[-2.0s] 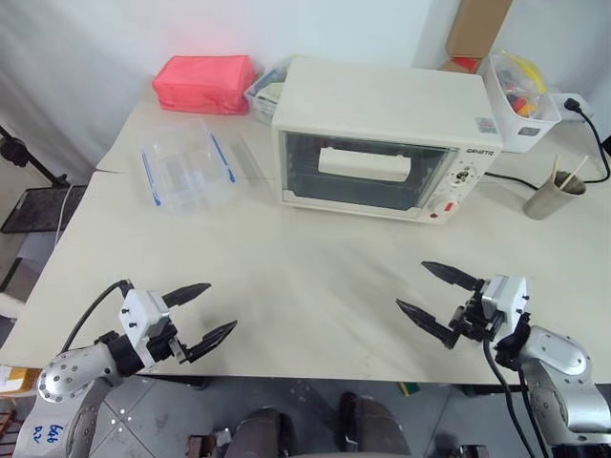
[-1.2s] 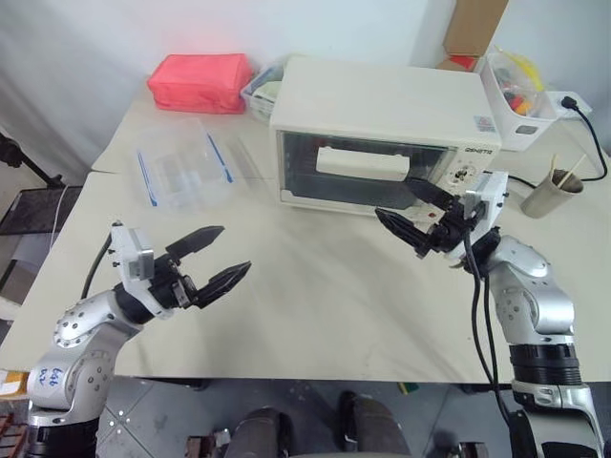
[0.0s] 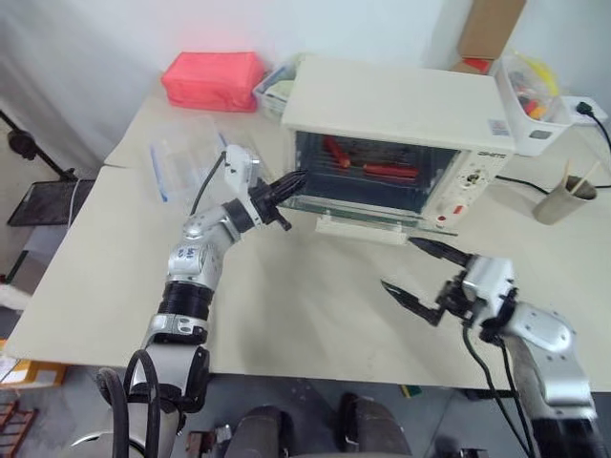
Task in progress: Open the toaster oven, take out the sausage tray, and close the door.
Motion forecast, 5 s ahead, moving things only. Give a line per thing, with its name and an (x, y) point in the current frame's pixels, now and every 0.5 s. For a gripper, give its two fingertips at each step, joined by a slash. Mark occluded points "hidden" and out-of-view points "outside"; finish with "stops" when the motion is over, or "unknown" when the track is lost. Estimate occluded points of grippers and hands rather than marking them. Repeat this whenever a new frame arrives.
white toaster oven: (394, 140) (385, 140) (376, 142) (376, 141) (374, 136) (387, 138) (387, 138) (381, 138) (377, 136) (366, 136) (366, 136)
glass oven door with white handle: (366, 220) (354, 238) (345, 247) (348, 241) (351, 232) (361, 235) (358, 244) (351, 247) (346, 245) (338, 246) (338, 245)
metal baking tray: (367, 162) (358, 164) (344, 185) hidden (348, 160) (359, 161) (359, 161) (354, 161) (350, 160) (341, 160) (341, 159)
red sausage: (337, 153) (328, 156) (315, 188) hidden (318, 165) (328, 167) (329, 169) (325, 169) (321, 168) (312, 168) (311, 166)
red sausage: (390, 171) (382, 172) (372, 188) hidden (377, 165) (388, 171) (387, 172) (382, 171) (379, 170) (368, 169) (368, 169)
left gripper: (307, 171)/(307, 179) (305, 204)/(307, 208) (287, 219)/(296, 231) (287, 204)/(298, 217) (290, 192)/(301, 204) (297, 197)/(306, 212) (309, 231)/(311, 236) (306, 238)/(308, 241) (255, 234)/(268, 253) (250, 244)/(266, 261) (267, 221)/(282, 239)
right gripper: (408, 239)/(380, 280) (495, 267)/(453, 301) (413, 218)/(382, 254) (418, 210)/(385, 247) (427, 205)/(390, 243) (461, 247)/(422, 287) (492, 263)/(448, 300) (481, 238)/(435, 275) (368, 176)/(336, 215) (342, 172)/(338, 191) (341, 169)/(341, 177)

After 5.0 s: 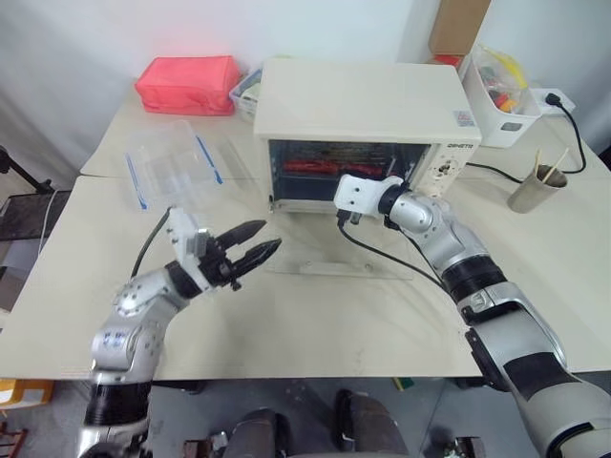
metal baking tray: (341, 159) (340, 156) (340, 177) (345, 207) (342, 223) (327, 210) (328, 216) (312, 224) (274, 239) (235, 253) (195, 257)
red sausage: (311, 166) (313, 162) (313, 190) (318, 223) (316, 241) (304, 230) (306, 236) (291, 247) (260, 264) (228, 282) (200, 288)
red sausage: (368, 169) (366, 166) (366, 194) (378, 227) (379, 240) (369, 227) (368, 231) (354, 235) (318, 240) (282, 245) (242, 239)
left gripper: (267, 221)/(282, 239) (291, 142)/(305, 155) (282, 140)/(290, 153) (279, 146)/(288, 156) (253, 197)/(256, 202) (259, 219)/(261, 230) (256, 216)/(255, 227) (271, 220)/(267, 228) (238, 244)/(236, 251) (205, 268)/(206, 275) (174, 281)/(178, 286)
right gripper: (341, 169)/(341, 177) (340, 166)/(340, 175) (340, 196)/(340, 202) (347, 231)/(349, 240) (345, 246)/(350, 255) (334, 233)/(339, 243) (335, 239)/(339, 248) (335, 245)/(341, 254) (373, 255)/(377, 261) (411, 264)/(413, 268) (421, 268)/(422, 271)

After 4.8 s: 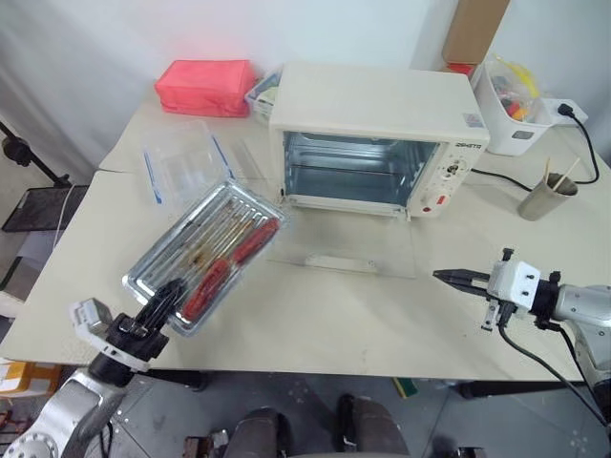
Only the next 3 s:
white toaster oven: (377, 137) (377, 137) (383, 137) (391, 137) (404, 140) (415, 143) (370, 139)
glass oven door with white handle: (344, 241) (345, 233) (358, 197) (372, 172) (385, 174) (395, 176) (352, 172)
metal baking tray: (206, 257) (178, 257) (219, 265) (288, 270) (360, 282) (368, 296) (343, 291)
red sausage: (206, 288) (190, 287) (218, 299) (265, 303) (319, 302) (339, 310) (314, 304)
red sausage: (256, 240) (220, 236) (260, 254) (324, 275) (385, 300) (399, 315) (372, 308)
left gripper: (182, 280)/(186, 285) (161, 283)/(165, 288) (194, 284)/(196, 290) (252, 280)/(251, 286) (317, 277)/(314, 282) (337, 281)/(333, 284) (268, 281)/(281, 307)
right gripper: (432, 272)/(433, 275) (404, 262)/(404, 265) (425, 236)/(419, 252) (464, 240)/(449, 273) (507, 302)/(482, 346) (509, 311)/(480, 358) (491, 296)/(467, 341)

